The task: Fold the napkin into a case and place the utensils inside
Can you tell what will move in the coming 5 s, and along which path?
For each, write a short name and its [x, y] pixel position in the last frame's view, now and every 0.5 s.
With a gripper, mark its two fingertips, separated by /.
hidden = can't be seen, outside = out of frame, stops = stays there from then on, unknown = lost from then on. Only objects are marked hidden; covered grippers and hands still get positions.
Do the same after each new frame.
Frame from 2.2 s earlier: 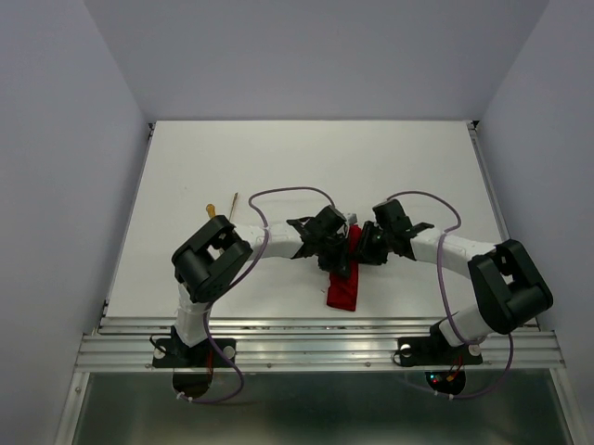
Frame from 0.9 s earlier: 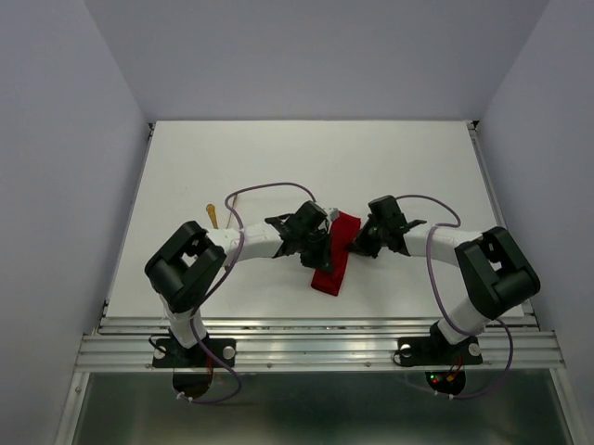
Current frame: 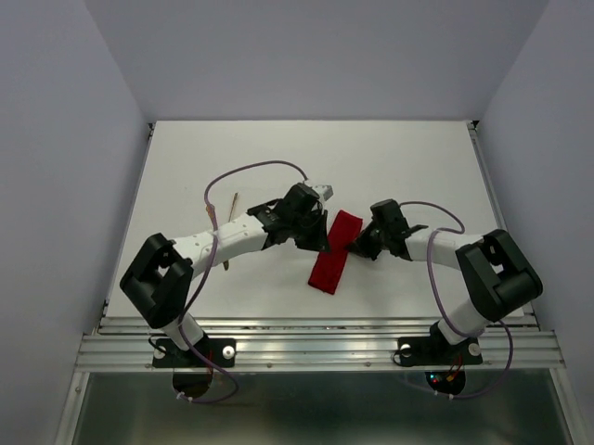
red folded napkin: [335, 252] [328, 259] [328, 259] [328, 259] [328, 259] [328, 259] [329, 261] [332, 263] stops
robot's left gripper: [329, 249]/[329, 249] [315, 225]/[319, 225] [330, 222]/[338, 223] [343, 226]/[359, 230] [341, 228]/[352, 231] [344, 232]/[349, 233] [349, 234]/[349, 234] [350, 231]/[350, 231] [353, 232]/[353, 232] stops
robot's right gripper: [347, 247]/[347, 247] [337, 247]/[346, 256] [374, 228]/[383, 235] [388, 226]/[397, 233] [388, 228]/[397, 235] [388, 229]/[398, 236] [386, 228]/[397, 235] [366, 240]/[376, 242] [358, 249]/[366, 249] [359, 251]/[364, 250] [362, 247]/[362, 247]

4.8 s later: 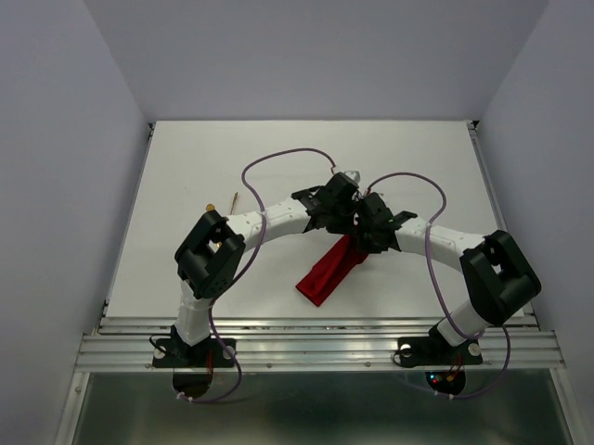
robot's left gripper: [354, 232]/[354, 232] [354, 243]/[354, 243] [352, 249]/[352, 249] [349, 251]/[349, 251] [350, 250]/[350, 250] [349, 248]/[349, 248] [347, 250]/[349, 250] [343, 246]/[352, 249] [342, 246]/[348, 248] [343, 234]/[343, 234] [346, 241]/[346, 241]

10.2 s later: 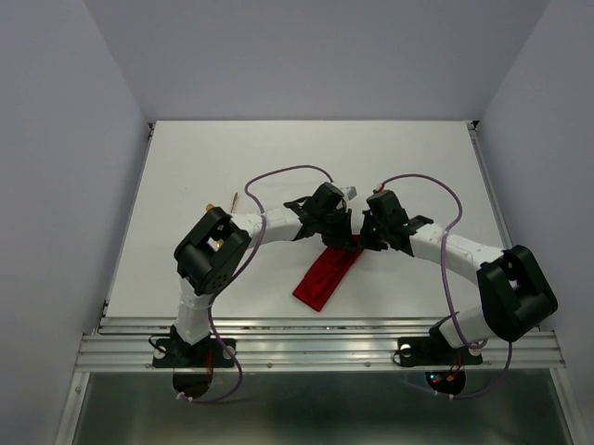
robot's left gripper: [355, 248]/[355, 248] [351, 241]/[351, 241] [340, 237]/[340, 237] [352, 245]/[352, 245] [355, 248]/[355, 248] [348, 237]/[348, 237] [343, 241]/[343, 241] [355, 247]/[355, 247] [356, 248]/[356, 248] [351, 253]/[351, 253] [341, 239]/[341, 239]

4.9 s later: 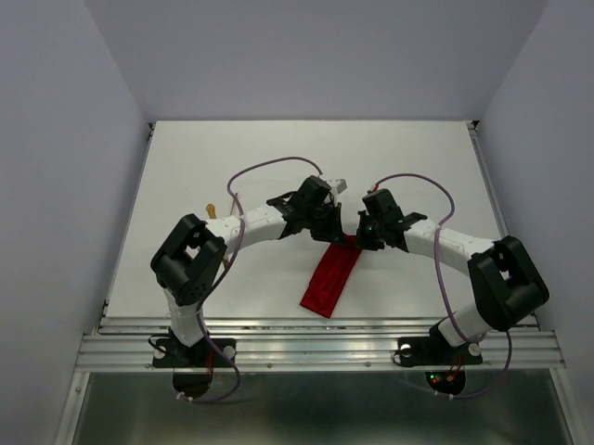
red folded napkin: [332, 275] [332, 275] [335, 275] [341, 278] [341, 278] [341, 278] [341, 278] [350, 277] [352, 276] [352, 275] [346, 273]
robot's left gripper: [345, 242]/[345, 242] [325, 236]/[325, 236] [333, 250]/[333, 250] [330, 249]/[330, 249] [330, 243]/[330, 243] [337, 251]/[337, 251] [344, 253]/[344, 253] [354, 252]/[354, 252] [356, 252]/[356, 252] [354, 250]/[354, 250] [332, 242]/[332, 242]

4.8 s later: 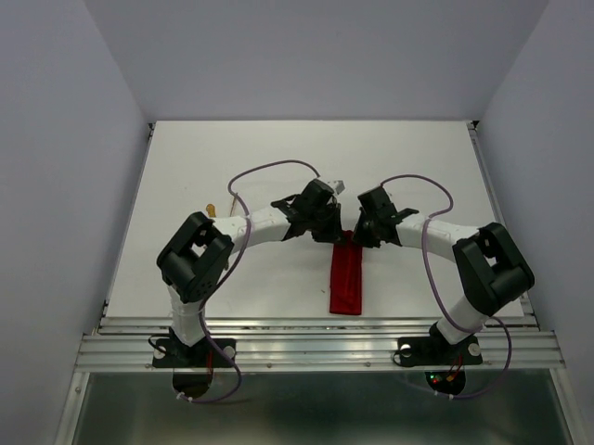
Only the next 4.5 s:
robot's left gripper: [344, 242]/[344, 242] [332, 247]/[332, 247] [337, 250]/[337, 250] [339, 249]/[339, 249] [339, 249]/[339, 249] [342, 244]/[342, 244] [338, 246]/[338, 246] [341, 250]/[341, 250] [344, 251]/[344, 251] [350, 251]/[350, 251]

